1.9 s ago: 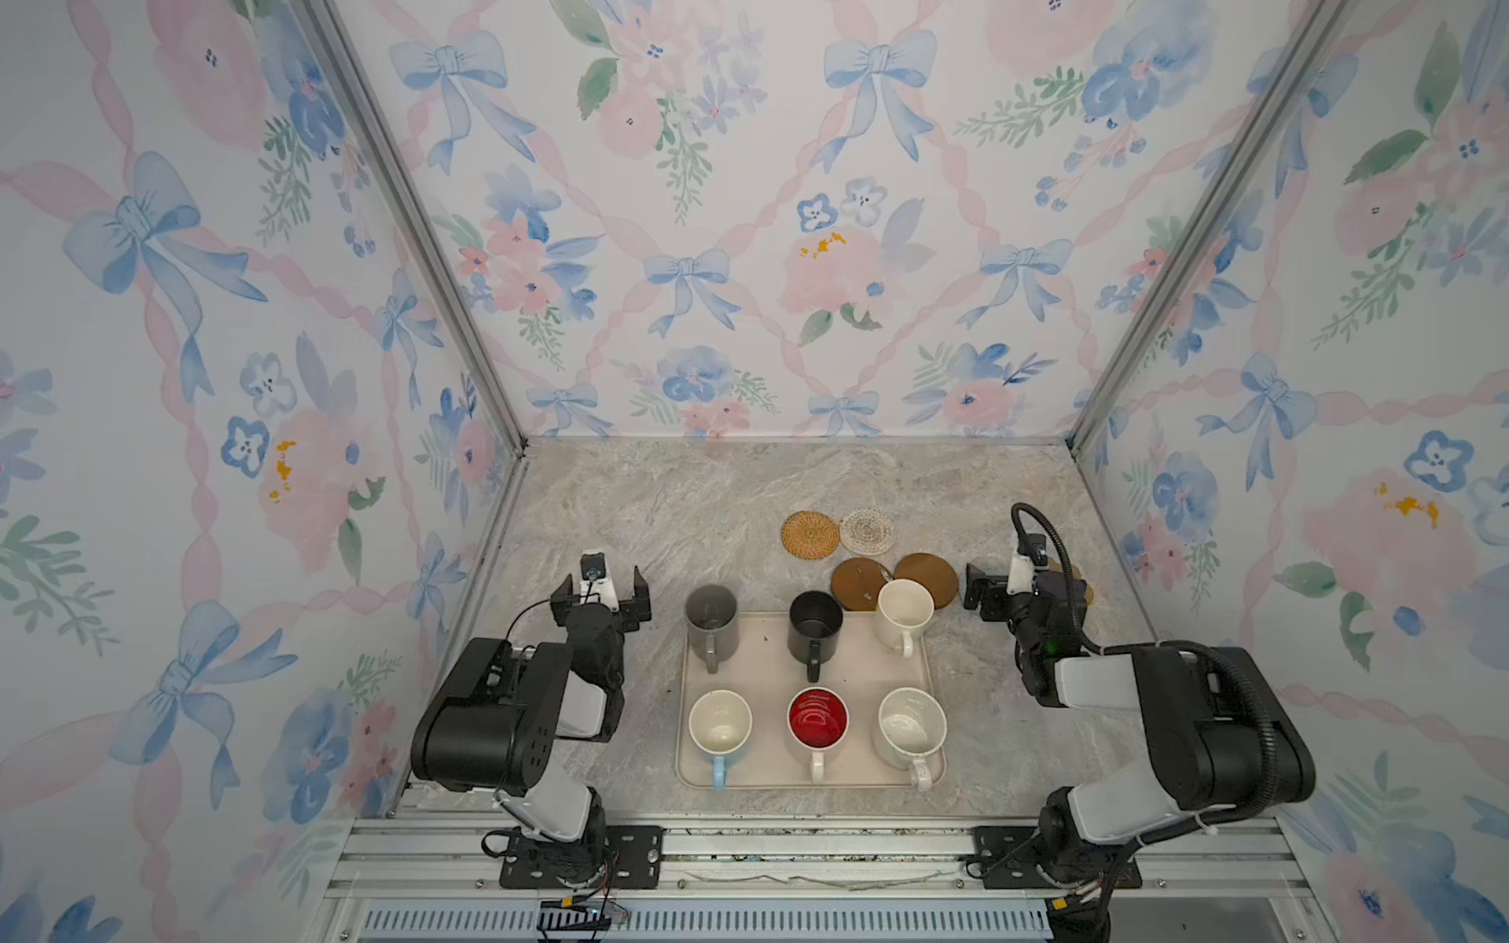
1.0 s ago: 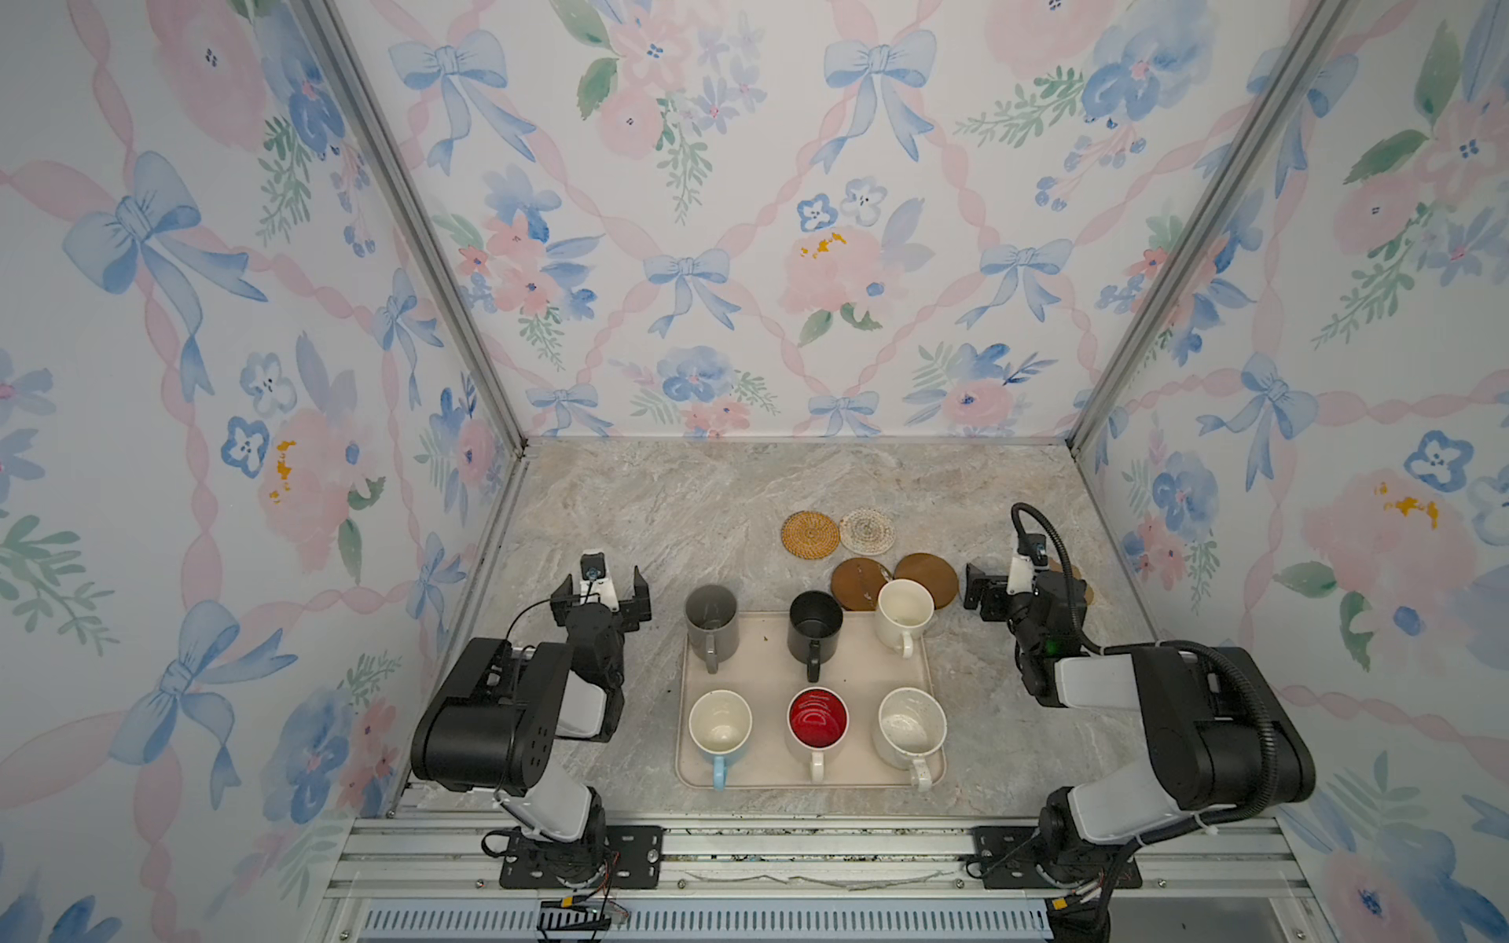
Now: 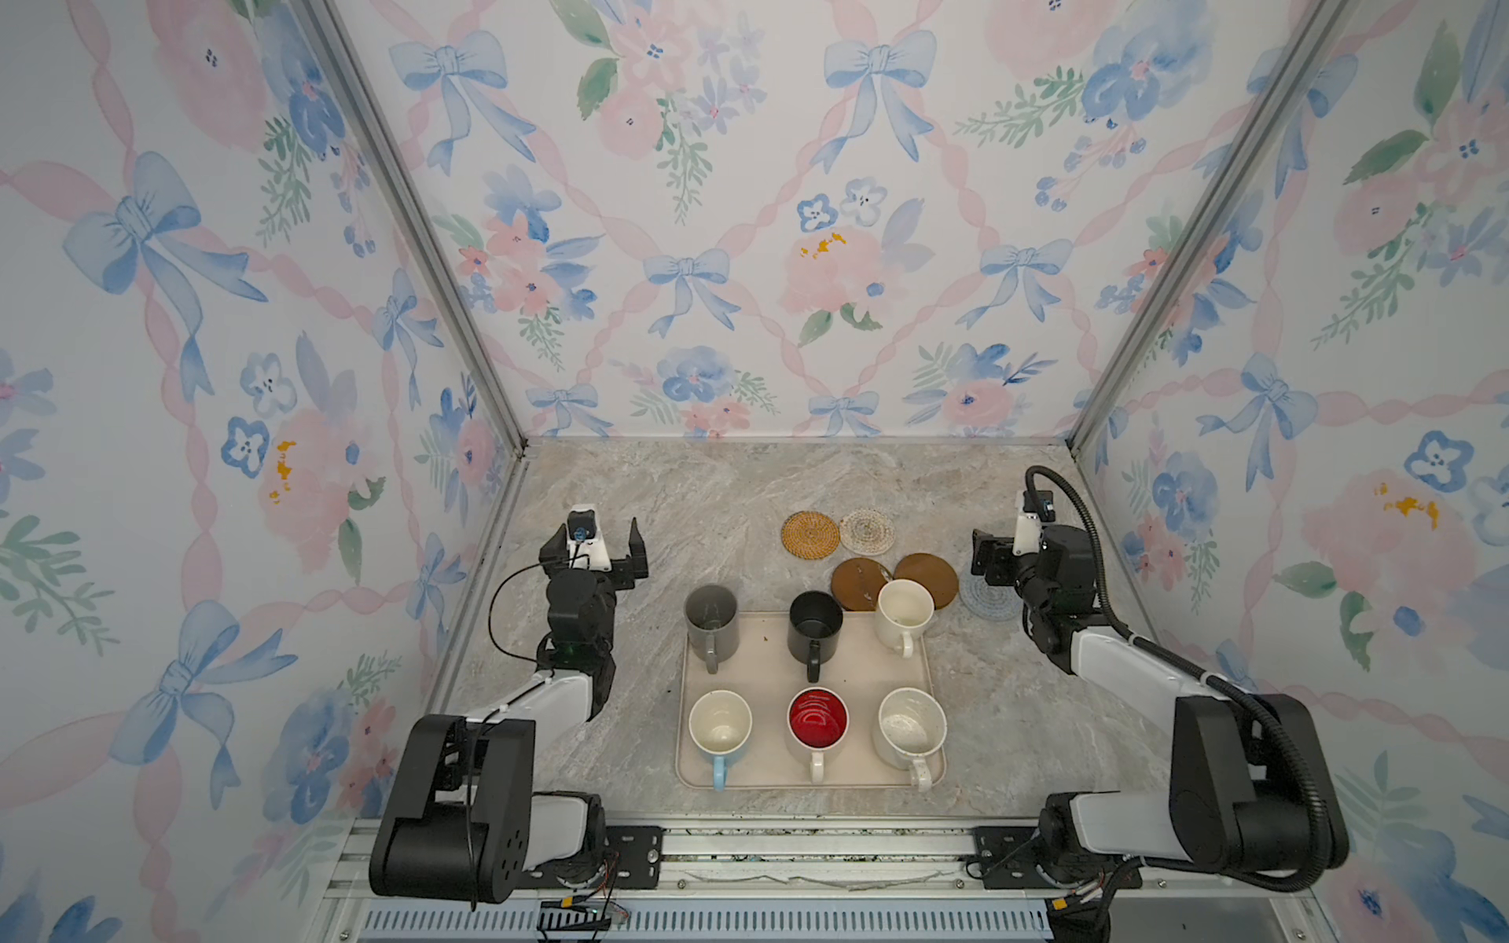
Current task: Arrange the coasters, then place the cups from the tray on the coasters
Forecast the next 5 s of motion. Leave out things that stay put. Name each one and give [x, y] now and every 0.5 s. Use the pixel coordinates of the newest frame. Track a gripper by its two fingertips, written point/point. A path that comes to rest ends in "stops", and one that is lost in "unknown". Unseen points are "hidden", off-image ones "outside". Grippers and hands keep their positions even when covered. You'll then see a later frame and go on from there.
tan woven round coaster: [809, 535] [809, 535] [809, 535] [809, 535] [809, 535] [809, 535] [809, 535] [809, 535] [792, 529] [752, 534] [708, 546]
robot's left gripper: [570, 526]/[633, 523] [584, 518]/[639, 527] [601, 526]/[638, 531] [595, 520]/[634, 523] [641, 473]/[697, 476] [792, 476]/[809, 481] [823, 521]/[825, 522] [815, 534]/[816, 534] [794, 525]/[795, 526] [750, 532]/[751, 532] [710, 542]/[711, 542]
robot's right gripper: [973, 533]/[1024, 534] [966, 473]/[990, 473] [909, 481]/[910, 481] [887, 499]/[888, 499] [896, 484]/[897, 484] [888, 495]/[889, 495] [890, 516]/[891, 516] [901, 501]/[902, 501] [911, 495]/[912, 495] stops

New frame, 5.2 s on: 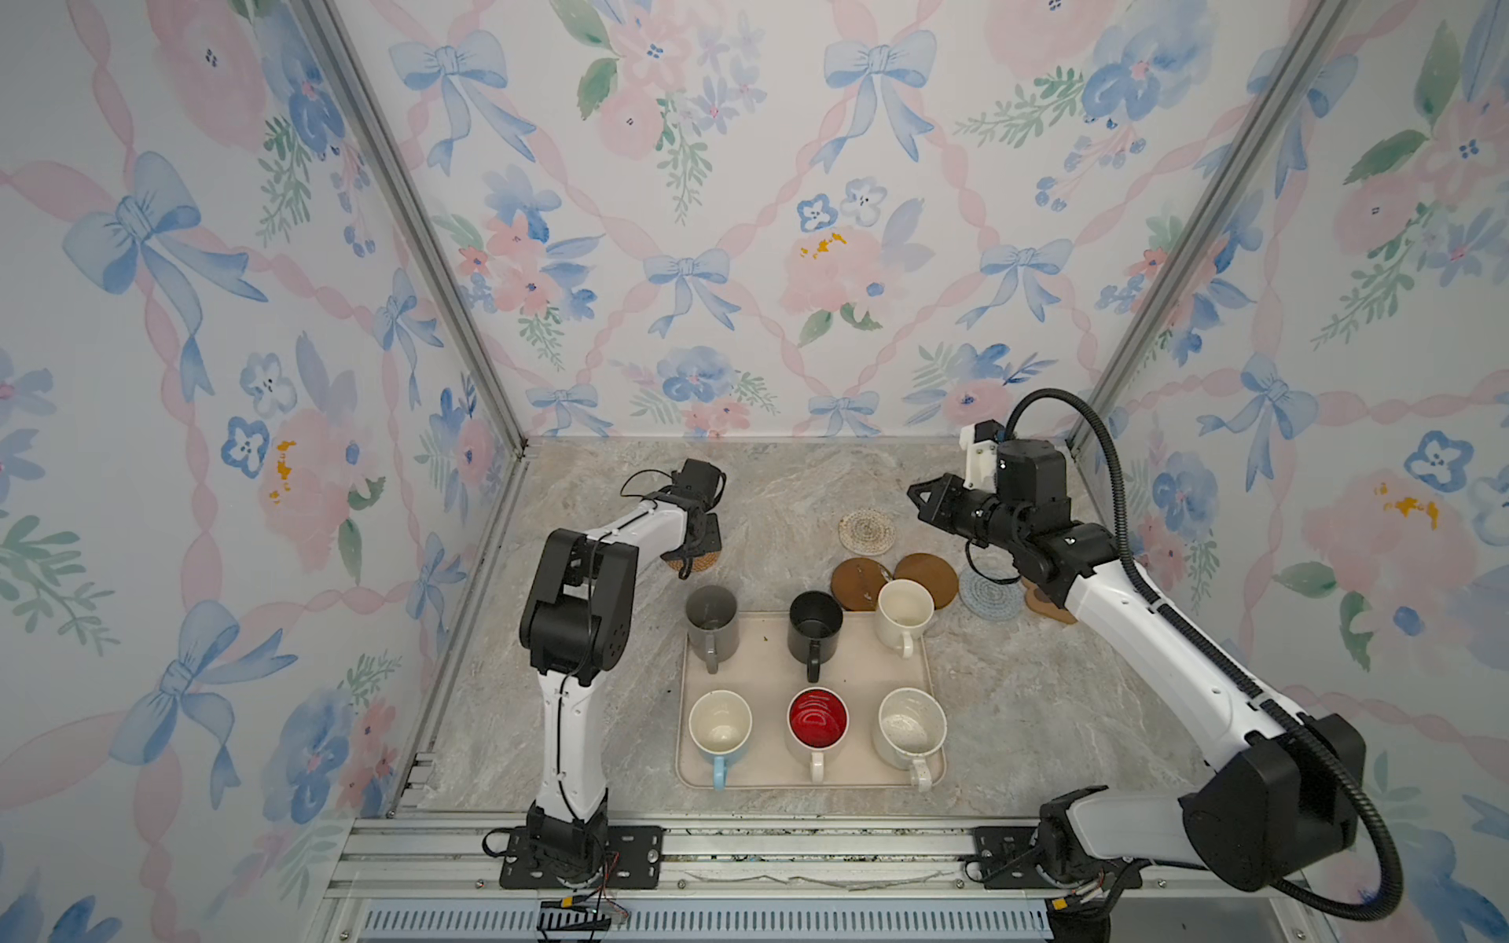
tan woven round coaster: [691, 552] [670, 566] [662, 573] [658, 575] [656, 578] [656, 578] hidden hidden hidden hidden hidden
pale speckled round coaster: [865, 530] [865, 530] [865, 530] [865, 530] [865, 530] [865, 530] [865, 530] [865, 530] [865, 530] [854, 529] [827, 532]
robot's left gripper: [691, 547]/[692, 547] [671, 563]/[672, 563] [661, 570]/[662, 569] [658, 571]/[659, 571] [657, 540]/[659, 540] [674, 494]/[675, 494] [704, 545]/[706, 545] stops
robot's right gripper: [908, 491]/[909, 491] [904, 499]/[905, 499] [900, 500]/[901, 500] [896, 499]/[896, 499] [895, 499]/[896, 499] [893, 475]/[894, 476] [879, 495]/[880, 495] [869, 518]/[870, 518] [870, 537]/[871, 537] [863, 531]/[863, 531] [828, 532]/[828, 532]

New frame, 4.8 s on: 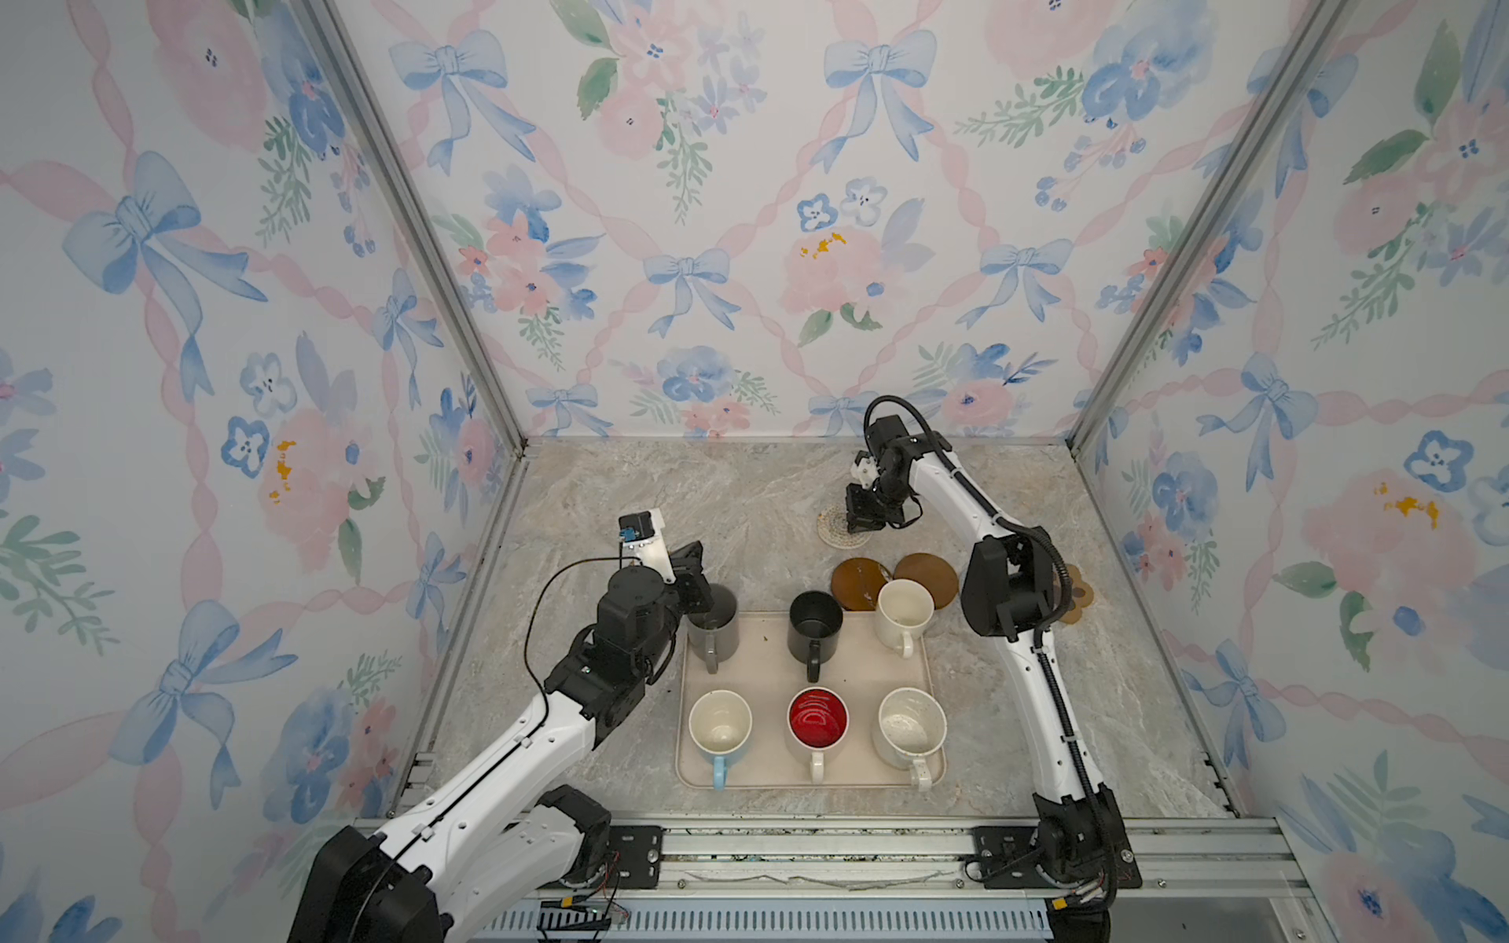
pale speckled round coaster: [842, 528] [804, 538] [775, 551] [748, 564] [731, 570] stops
robot's right gripper: [847, 530]/[847, 530] [810, 539]/[811, 540] [779, 557]/[780, 557] [756, 573]/[757, 573] [734, 579]/[734, 579] [729, 577]/[730, 577] [730, 558]/[732, 558] [824, 527]/[825, 527] [889, 556]/[890, 556] [887, 570]/[888, 570] [887, 579]/[887, 579]

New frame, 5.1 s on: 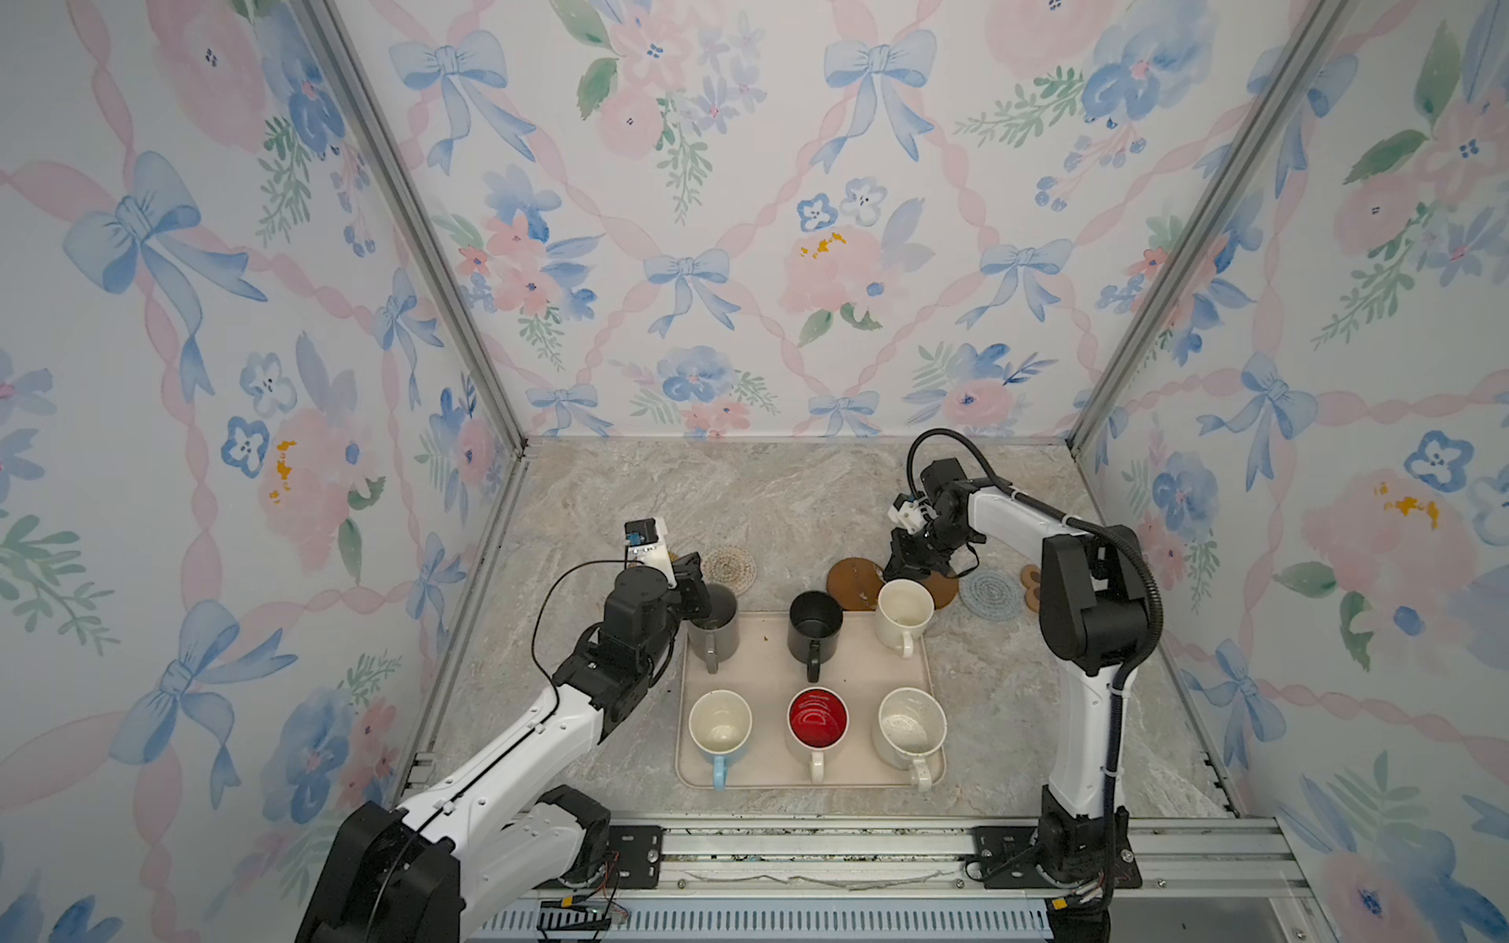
brown wooden round coaster: [856, 582] [829, 581] [806, 578] stops
brown wooden round coaster: [924, 580] [924, 580] [924, 580] [924, 580] [924, 580] [924, 580] [924, 580] [922, 580] [899, 578] [880, 578] [875, 578]
blue-grey woven round coaster: [990, 589] [990, 589] [990, 589] [990, 589] [990, 589] [990, 589] [990, 589] [986, 589] [963, 584] [944, 581] [938, 580]
robot's right gripper: [883, 578]/[883, 578] [855, 574]/[855, 574] [831, 570]/[832, 571] [822, 568]/[823, 568] [869, 524]/[869, 524] [955, 563]/[956, 563] [966, 573]/[966, 574] [957, 581]/[957, 581] [934, 575]/[935, 576] [910, 573]/[911, 573] [913, 573]/[913, 573]

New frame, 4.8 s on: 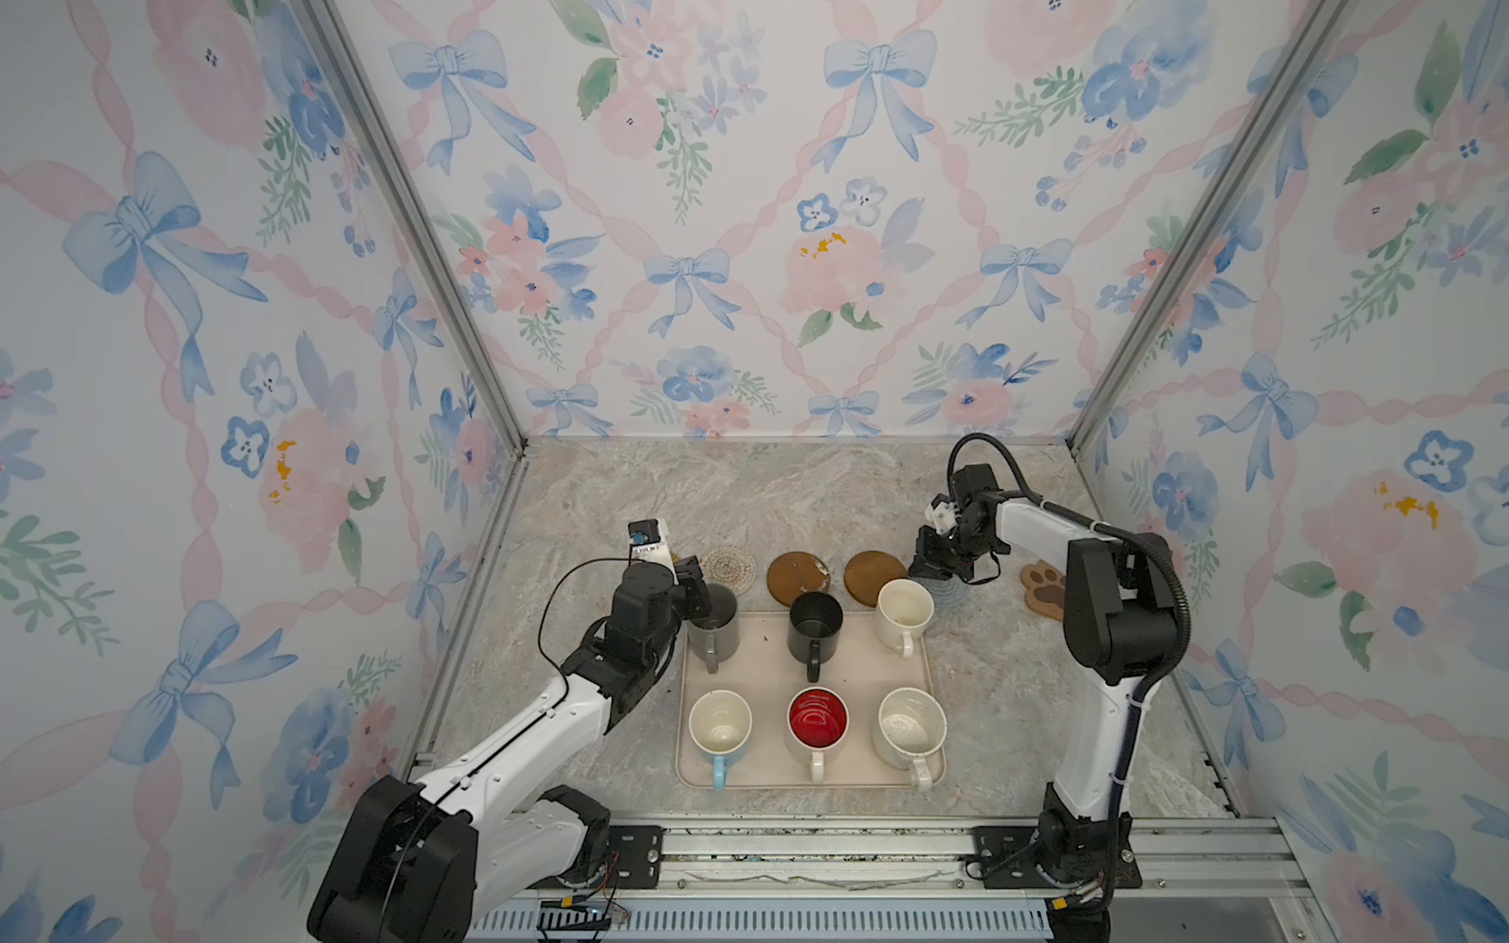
robot's left gripper: [693, 562]/[694, 561] [692, 560]/[693, 560] [692, 560]/[693, 560] [693, 562]/[694, 562] [693, 562]/[694, 562] [693, 562]/[694, 562] [693, 562]/[694, 562] [690, 558]/[691, 558] [691, 560]/[693, 560] [692, 554]/[694, 554] [731, 539]/[733, 539]
robot's right gripper: [909, 573]/[909, 573] [934, 569]/[935, 569] [951, 578]/[952, 578] [957, 580]/[957, 580] [960, 579]/[961, 579] [966, 581]/[966, 581] [978, 552]/[978, 552] [1110, 570]/[1111, 570] [1121, 598]/[1122, 599] [1114, 549]/[1165, 587] [1111, 525]/[1160, 559]

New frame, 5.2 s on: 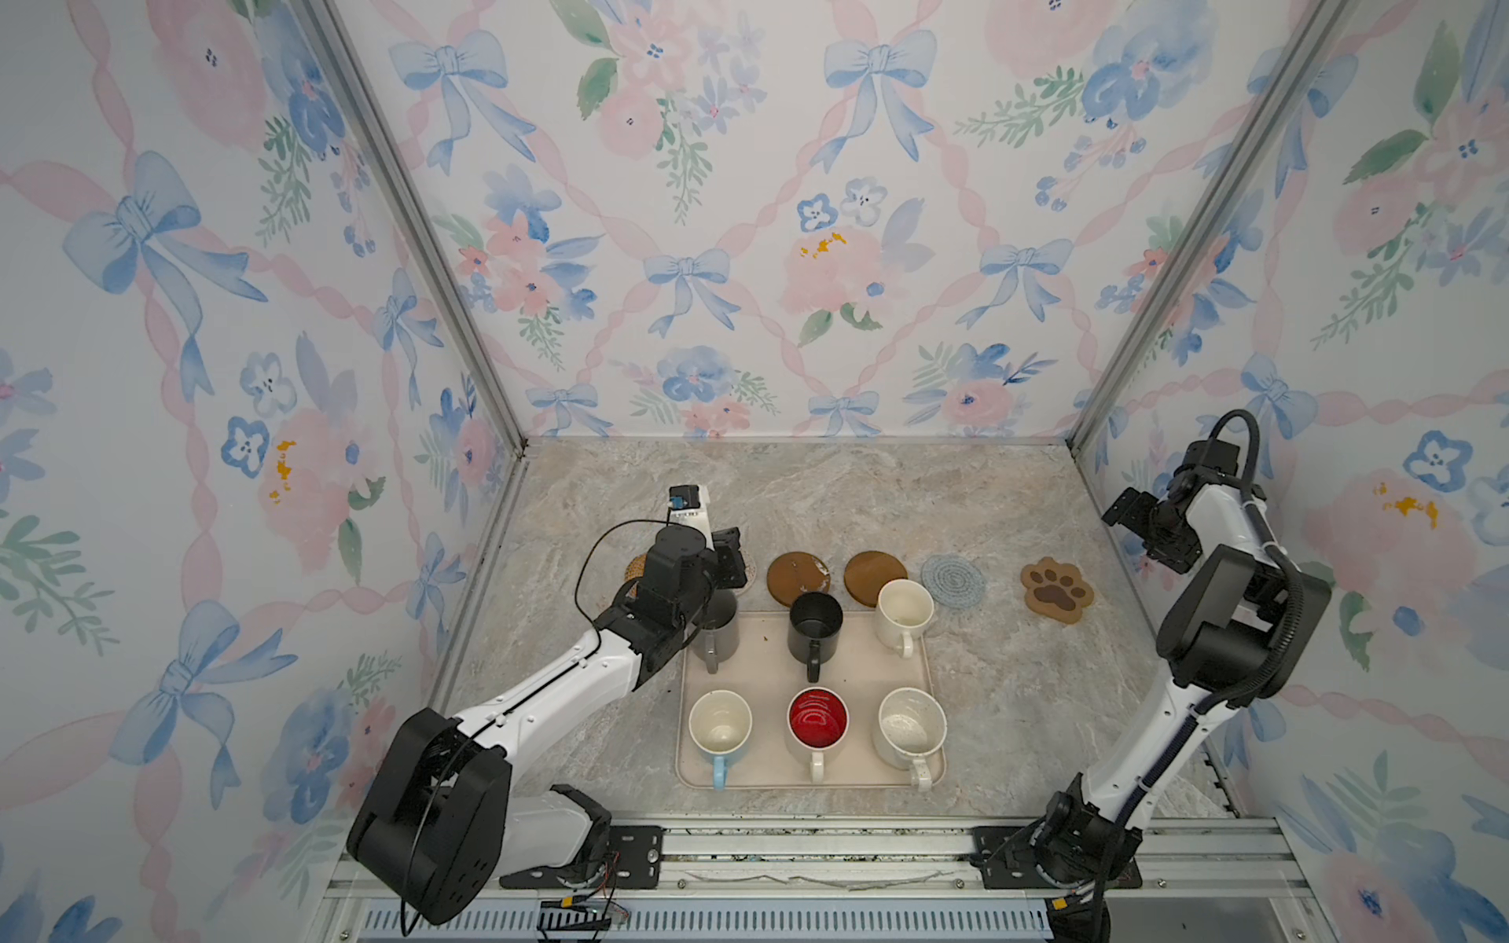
robot's left gripper: [735, 533]/[736, 533] [731, 532]/[732, 532] [725, 527]/[727, 527] [723, 527]/[724, 527] [719, 530]/[720, 530] [717, 533]/[719, 533] [714, 537]/[715, 537] [730, 495]/[731, 495] [745, 491]/[746, 491] stops
robot's right gripper: [1109, 522]/[1158, 557] [1092, 508]/[1141, 538] [1080, 510]/[1127, 539] [1092, 507]/[1140, 539] [1118, 525]/[1154, 548] [1113, 591]/[1114, 591] [1094, 638]/[1095, 639] [1104, 642]/[1104, 642] [1087, 617]/[1087, 617] [1080, 635]/[1081, 635] [1070, 630]/[1070, 631]

